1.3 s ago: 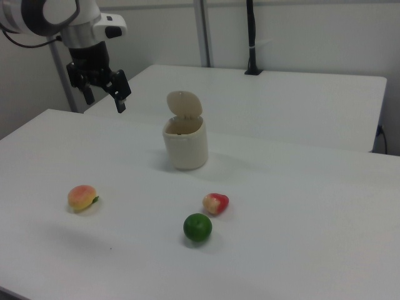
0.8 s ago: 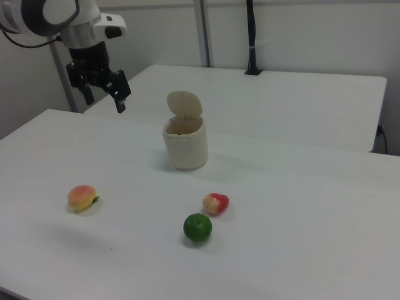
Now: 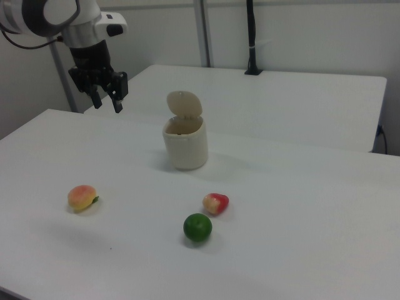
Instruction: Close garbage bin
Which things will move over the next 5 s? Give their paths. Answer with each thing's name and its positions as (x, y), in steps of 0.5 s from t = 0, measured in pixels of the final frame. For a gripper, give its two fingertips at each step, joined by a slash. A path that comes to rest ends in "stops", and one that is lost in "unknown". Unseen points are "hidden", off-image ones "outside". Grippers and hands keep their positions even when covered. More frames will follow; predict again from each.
gripper: (119, 111)/(100, 107) (112, 111)/(109, 110) (108, 111)/(107, 111) (123, 103)/(123, 103) (149, 84)/(149, 84) (169, 71)/(169, 71) (181, 69)/(181, 69) (184, 81)/(183, 81) (185, 86)/(184, 86) (184, 94)/(184, 94) (181, 107)/(181, 107)

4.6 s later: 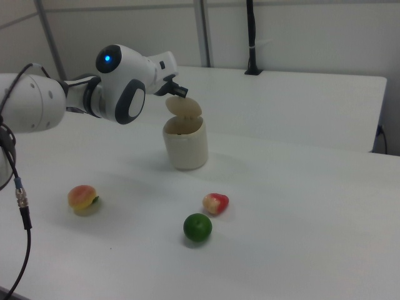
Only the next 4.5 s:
small white garbage bin with lid: (186, 135) (186, 138) (186, 140) stops
gripper: (183, 94)/(183, 94) (181, 110)/(180, 110) (181, 124)/(180, 124) (180, 128)/(180, 128) (181, 128)/(180, 128) (178, 126)/(178, 126) (165, 122)/(161, 120) (139, 120)/(116, 110) (122, 118)/(98, 105) (132, 119)/(105, 110)

